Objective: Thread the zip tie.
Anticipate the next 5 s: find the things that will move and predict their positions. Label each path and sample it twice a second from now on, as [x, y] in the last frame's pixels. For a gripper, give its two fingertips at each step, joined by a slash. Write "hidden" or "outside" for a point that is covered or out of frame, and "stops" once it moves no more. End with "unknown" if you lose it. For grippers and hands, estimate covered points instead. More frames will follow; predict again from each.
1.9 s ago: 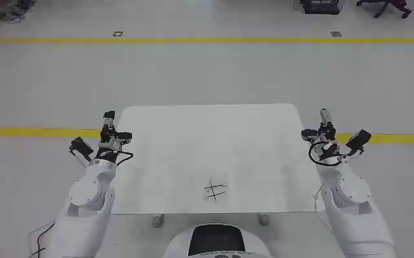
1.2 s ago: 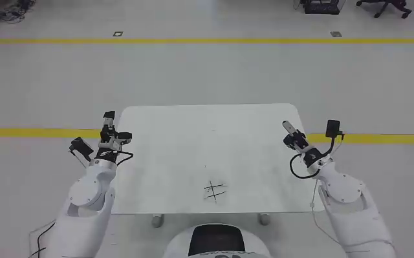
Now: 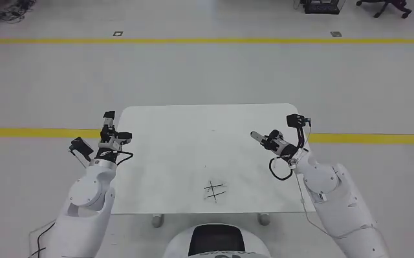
robot's right gripper: [251, 133]/[271, 135] [249, 136]/[271, 135] [235, 154]/[260, 136] [230, 160]/[253, 138] [228, 163]/[250, 137] [223, 171]/[239, 140] [219, 176]/[232, 143] [216, 180]/[227, 148] [217, 190]/[224, 157] [218, 193]/[224, 161] [217, 197]/[223, 164]

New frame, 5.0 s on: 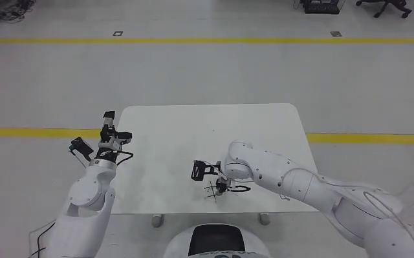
robot's right gripper: [217, 197]/[223, 164] [216, 201]/[221, 168] [215, 204]/[221, 171] [215, 205]/[220, 172] [214, 206]/[219, 173] [214, 200]/[217, 181] [213, 200]/[217, 182] [213, 197]/[216, 183] [214, 198]/[216, 185] stops

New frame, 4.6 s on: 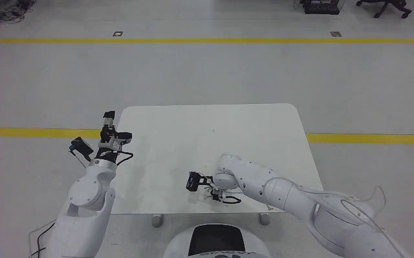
robot's right gripper: [213, 200]/[216, 187] [213, 199]/[216, 188] [213, 199]/[216, 189] [213, 198]/[215, 191] stops

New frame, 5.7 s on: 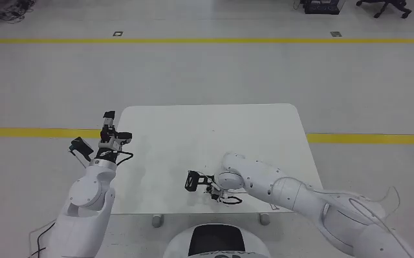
black zip tie: [213, 190] [211, 189] [210, 185] [210, 183] [210, 182] [212, 173] [213, 172] [216, 169] [222, 163] [223, 161] [223, 159]
robot's left gripper: [126, 135]/[110, 112] [126, 135]/[110, 112] [126, 135]/[110, 112] [126, 135]/[110, 112] [126, 135]/[110, 112] [126, 135]/[110, 112] [126, 135]/[110, 112] [127, 134]/[111, 112] [148, 141]/[153, 128] [169, 148]/[190, 148] [180, 151]/[206, 160]
robot's right gripper: [212, 193]/[212, 193] [208, 192]/[208, 192] [207, 185]/[207, 185] [210, 181]/[210, 180] [208, 180]/[208, 179] [210, 170]/[210, 170] [212, 168]/[212, 168] [212, 168]/[212, 168] [222, 158]/[222, 159] [223, 156]/[223, 156] [222, 155]/[223, 155]

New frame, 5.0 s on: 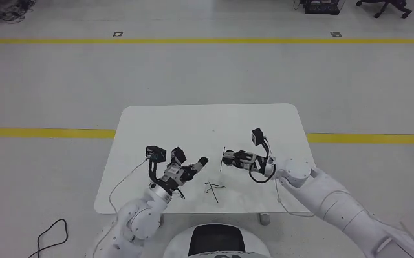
black zip tie: [223, 159] [223, 157] [223, 155] [223, 154] [222, 154] [222, 153] [221, 152] [220, 150] [219, 150] [218, 146] [217, 146]
robot's left gripper: [180, 151]/[206, 160] [183, 151]/[213, 166] [185, 147]/[217, 170] [196, 147]/[223, 175] [196, 142]/[221, 170] [195, 134]/[217, 162] [196, 130]/[215, 159] [200, 129]/[214, 159] [202, 131]/[215, 161] [202, 128]/[215, 158] [202, 127]/[215, 157]
robot's right gripper: [222, 155]/[223, 155] [222, 153]/[223, 154] [225, 150]/[225, 150] [225, 149]/[225, 150] [223, 149]/[223, 149] [223, 148]/[223, 149] [223, 148]/[223, 148] [222, 146]/[222, 146] [221, 145]/[221, 145] stops

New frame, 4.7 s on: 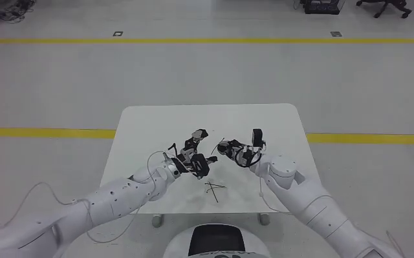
black zip tie: [217, 146] [216, 146] [216, 146] [217, 145] [218, 144] [218, 144] [218, 144] [218, 144] [218, 145] [216, 146] [210, 140]
robot's left gripper: [202, 128]/[216, 158] [203, 127]/[215, 155] [208, 133]/[215, 151] [211, 137]/[215, 147] [213, 138]/[216, 146] [213, 138]/[217, 147] [214, 140]/[217, 148] [215, 140]/[217, 146] [216, 143]/[216, 144] [216, 147]/[216, 147] [210, 141]/[210, 141]
robot's right gripper: [219, 142]/[219, 143] [219, 143]/[219, 143] [219, 142]/[219, 142] [221, 141]/[221, 142] [221, 141]/[221, 141] [221, 140]/[221, 140] [221, 141]/[221, 141] [220, 141]/[220, 142] [220, 141]/[220, 142] [228, 131]/[227, 151] [231, 130]/[229, 153]

